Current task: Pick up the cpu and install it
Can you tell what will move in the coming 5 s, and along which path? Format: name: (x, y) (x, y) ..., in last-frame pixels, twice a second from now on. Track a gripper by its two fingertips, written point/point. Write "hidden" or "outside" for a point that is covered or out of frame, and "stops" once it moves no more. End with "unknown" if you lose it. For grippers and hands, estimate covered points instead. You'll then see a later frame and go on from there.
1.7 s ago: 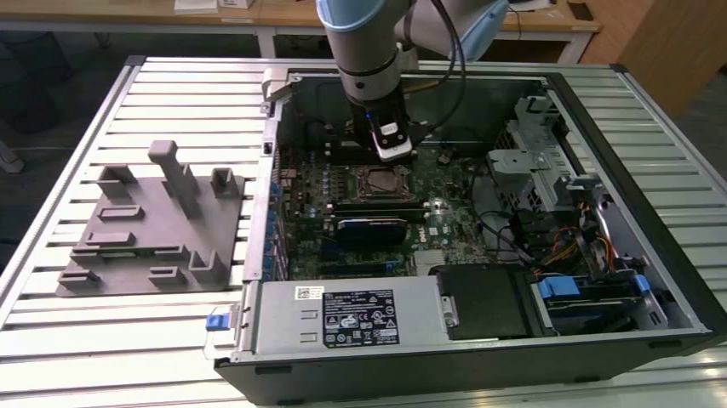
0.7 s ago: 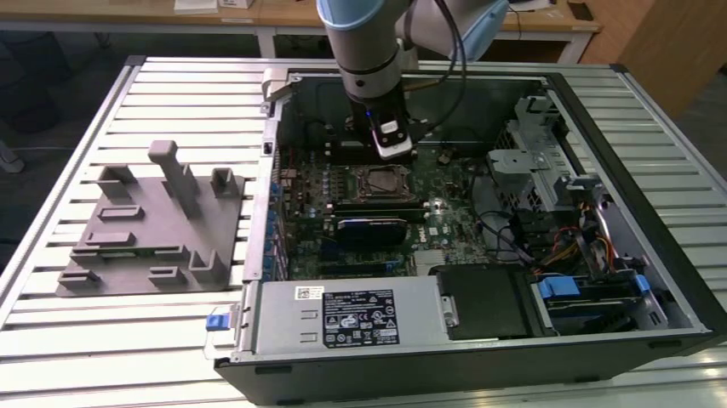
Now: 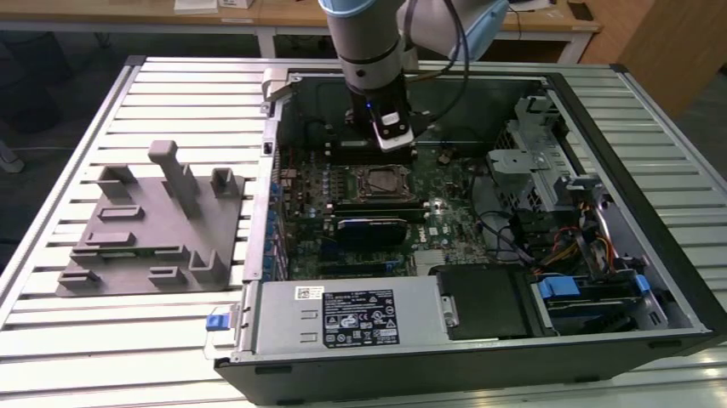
gripper: (390, 158)/(390, 158) (391, 154)/(391, 154) (392, 151)/(391, 151) (392, 150)/(391, 150) (390, 152)/(390, 152) (388, 157)/(387, 157) (386, 164)/(386, 164) (386, 171)/(385, 171) (384, 177)/(384, 177) stops

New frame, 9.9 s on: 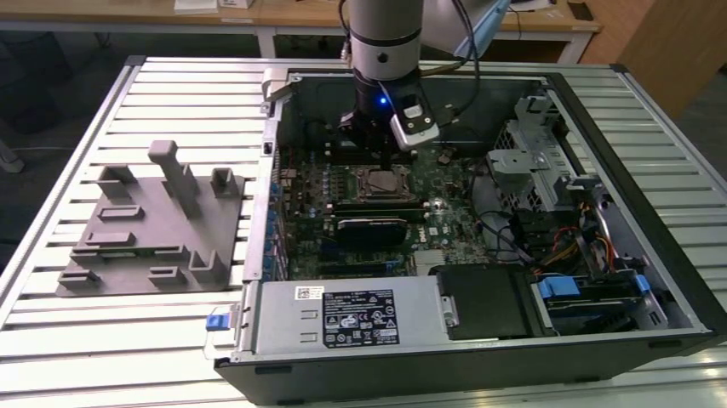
gripper: (385, 172)/(385, 172) (386, 177)/(386, 177) (387, 181)/(386, 181) (387, 188)/(387, 188) (386, 193)/(386, 192) (385, 193)/(384, 193) (383, 194)/(383, 194) (382, 194)/(382, 194) (377, 195)/(376, 195) (371, 196)/(371, 196) (368, 198)/(368, 198)

